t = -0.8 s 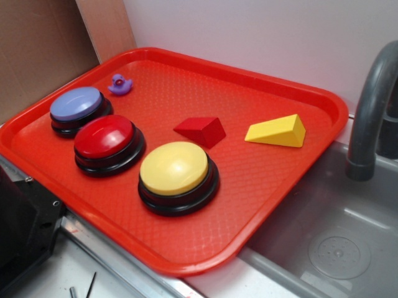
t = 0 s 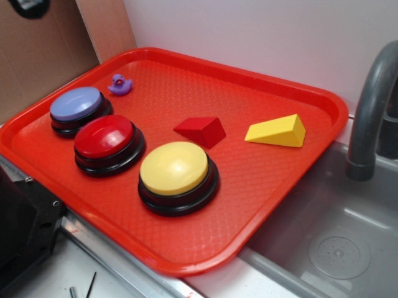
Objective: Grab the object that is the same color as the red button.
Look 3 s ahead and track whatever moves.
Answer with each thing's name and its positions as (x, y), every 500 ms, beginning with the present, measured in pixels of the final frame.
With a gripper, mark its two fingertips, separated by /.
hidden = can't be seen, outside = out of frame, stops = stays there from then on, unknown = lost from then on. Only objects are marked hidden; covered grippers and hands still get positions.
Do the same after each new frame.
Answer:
red wedge block: (203, 130) (203, 130) (203, 130) (203, 130) (203, 129) (208, 126) (210, 120)
robot's right gripper: outside/(44, 18) (121, 29)/(111, 51) (171, 63)/(150, 86) (198, 93)/(173, 119) (216, 122)/(185, 146) (221, 129)/(197, 147) (216, 125)/(195, 142)

